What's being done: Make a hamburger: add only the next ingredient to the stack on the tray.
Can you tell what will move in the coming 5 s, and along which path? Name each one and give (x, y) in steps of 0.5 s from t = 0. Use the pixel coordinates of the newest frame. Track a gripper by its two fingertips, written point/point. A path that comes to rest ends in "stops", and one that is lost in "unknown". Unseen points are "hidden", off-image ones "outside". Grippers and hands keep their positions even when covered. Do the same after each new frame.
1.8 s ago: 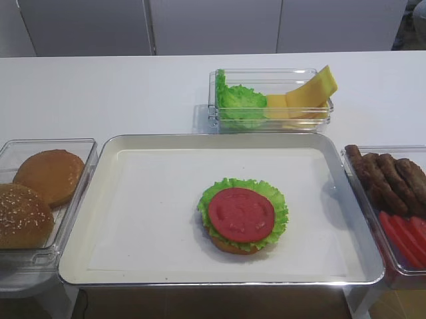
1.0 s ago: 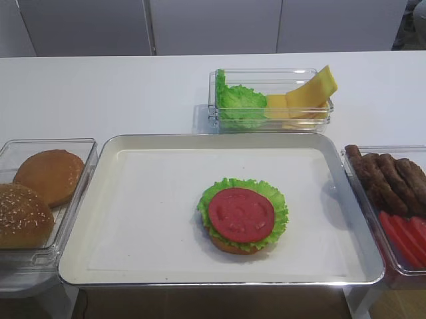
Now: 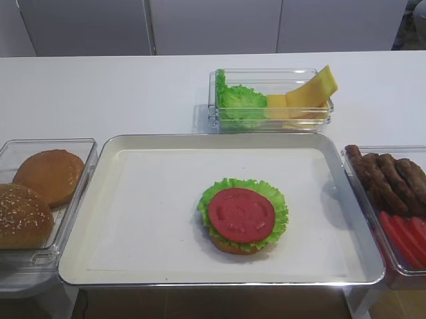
brown meat patty: (364, 175) (364, 175) (364, 175) (364, 175) (364, 175) (364, 175) (364, 175) (366, 175) (368, 170) (348, 162) (312, 156)
robot's right gripper: outside outside outside (350, 113)/(390, 113) (339, 154)/(371, 150) (343, 160)/(372, 154) (346, 157)/(366, 153) (349, 158)/(361, 156) (351, 156)/(361, 155) (369, 123)/(380, 122) (316, 109)/(327, 106)

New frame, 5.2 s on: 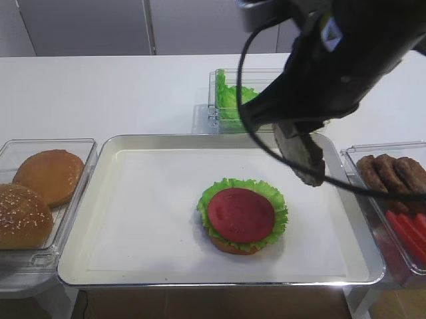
brown meat patty: (300, 154) (268, 178) (267, 181) (265, 188) (260, 197) (247, 211) (243, 213) stops
robot's right gripper: (286, 130)/(296, 125) (244, 161)/(252, 155) (245, 165)/(253, 158) (240, 178)/(248, 171) (237, 182)/(250, 170) (213, 206)/(250, 178) (259, 167)/(295, 149) (392, 129)/outside outside outside outside

